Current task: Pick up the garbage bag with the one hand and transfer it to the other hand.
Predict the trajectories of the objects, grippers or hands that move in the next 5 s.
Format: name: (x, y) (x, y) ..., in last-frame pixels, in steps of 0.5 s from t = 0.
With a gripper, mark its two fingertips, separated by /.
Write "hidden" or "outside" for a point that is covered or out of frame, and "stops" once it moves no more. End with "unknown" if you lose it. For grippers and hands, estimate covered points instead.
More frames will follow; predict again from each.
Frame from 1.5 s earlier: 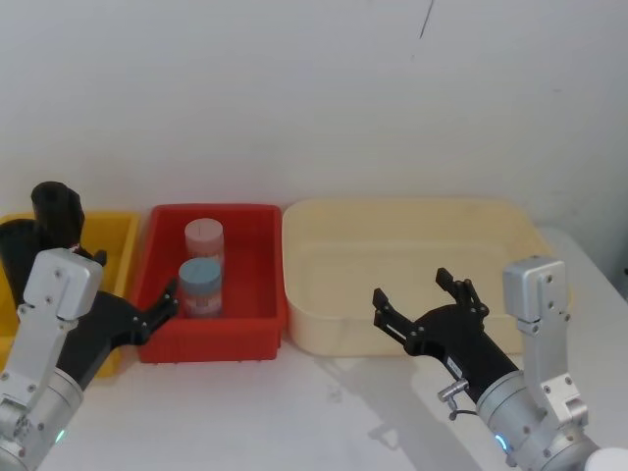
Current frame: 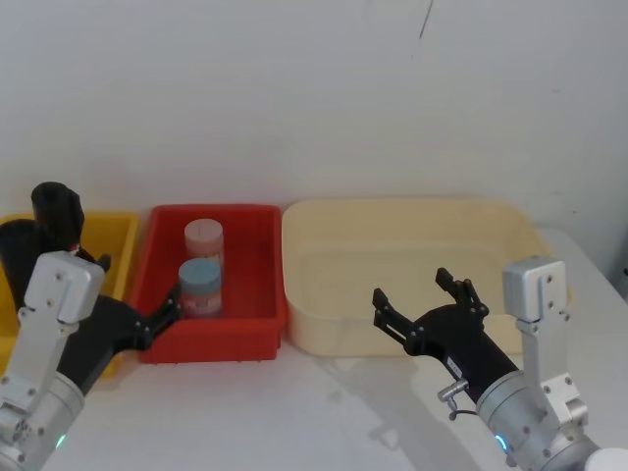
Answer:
black garbage bag roll: (29, 282) (29, 282) (29, 282) (29, 282) (29, 282) (29, 282) (30, 280) (33, 263) (54, 201) (105, 147) (181, 165)
left gripper: (104, 259)/(177, 288) (52, 273)/(122, 301) (0, 287)/(67, 314) (1, 276)/(64, 302) (3, 265)/(60, 291) (7, 257)/(56, 280) (18, 254)/(50, 270) (21, 234)/(51, 250) (39, 167)/(68, 180) (84, 109)/(116, 118) (160, 129)/(190, 137)
right gripper: (379, 293)/(441, 273) (377, 293)/(439, 272) (375, 292)/(437, 272) (375, 292)/(437, 272) (375, 292)/(437, 272) (375, 292)/(437, 272) (375, 292)/(437, 272) (375, 292)/(437, 272) (376, 293)/(437, 272) (379, 293)/(441, 273) (362, 289)/(423, 266)

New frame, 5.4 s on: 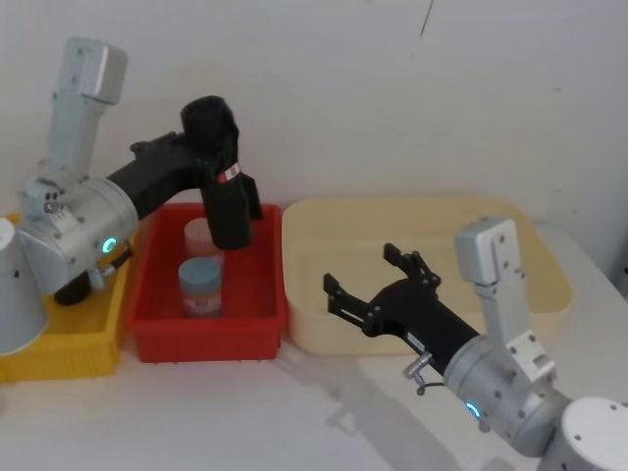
black garbage bag roll: (220, 173) (249, 181) (258, 186) (262, 188) (261, 188) (258, 190) (254, 190) (256, 190) stops
left gripper: (201, 136)/(232, 145) (232, 142)/(262, 152) (241, 146)/(271, 158) stops
right gripper: (329, 279)/(389, 249) (302, 277)/(360, 249) (287, 267)/(342, 237) (265, 267)/(320, 238) (242, 264)/(296, 236) (224, 254)/(280, 228) (216, 251)/(272, 226) (225, 251)/(275, 227) (236, 247)/(274, 226) (247, 243)/(274, 225) (249, 241)/(274, 225)

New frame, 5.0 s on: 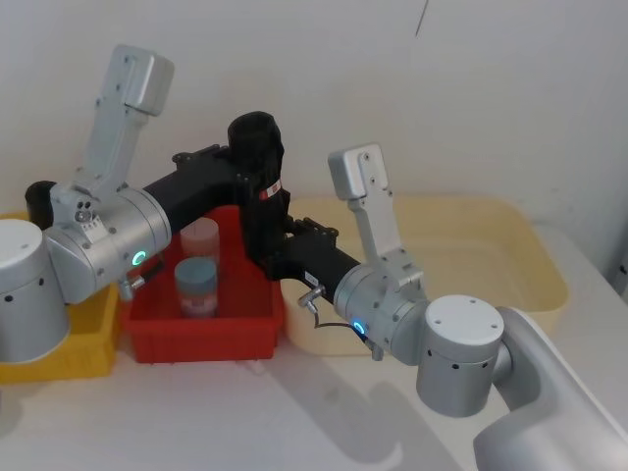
black garbage bag roll: (260, 189) (281, 186) (324, 175) (371, 194) (379, 258) stops
left gripper: (243, 149)/(274, 161) (240, 143)/(289, 171) (208, 147)/(271, 164) (151, 158)/(216, 170) (93, 176)/(161, 182) (70, 184)/(139, 188) (62, 187)/(131, 190) (58, 188)/(126, 191) stops
right gripper: (249, 241)/(274, 225) (263, 239)/(287, 223) (302, 225)/(328, 211) (347, 225)/(377, 211) (365, 223)/(406, 212) (377, 185)/(436, 177) (333, 190)/(395, 175) (277, 206)/(337, 182) (227, 229)/(286, 198) (182, 257)/(239, 221) (160, 274)/(216, 236)

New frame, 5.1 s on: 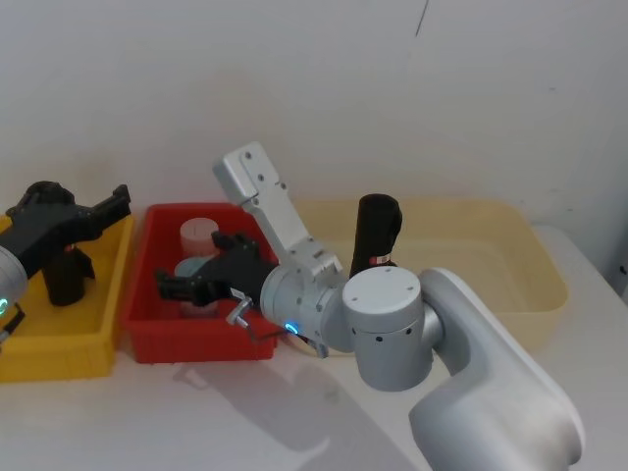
small jar with blue lid: (199, 287) (199, 287) (199, 287) (199, 287) (199, 287) (199, 287) (199, 287) (199, 287) (205, 271) (242, 209) (313, 147)
right gripper: (159, 276)/(215, 238) (166, 286)/(221, 251) (170, 292)/(223, 259) (176, 292)/(216, 266) (178, 294)/(214, 267) (177, 294)/(213, 267) (177, 289)/(211, 266) (177, 285)/(209, 265) (185, 261)/(216, 246) (226, 192)/(258, 182) (300, 129)/(336, 123)

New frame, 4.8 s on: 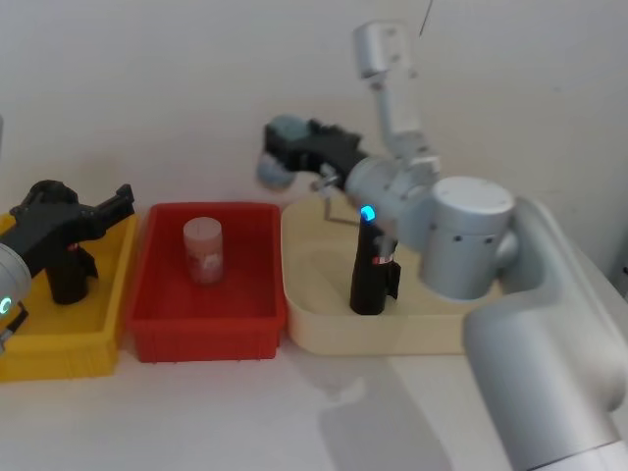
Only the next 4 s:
small jar with blue lid: (283, 152) (359, 140) (409, 153) (433, 194) (417, 266) (395, 273) (393, 271) hidden hidden
right gripper: (268, 134)/(303, 128) (348, 120)/(385, 116) (400, 133)/(437, 130) (427, 161)/(467, 159) (426, 171)/(480, 168) (398, 162)/(459, 152) (351, 161)/(411, 138) (296, 197)/(354, 162) (271, 222)/(326, 180)

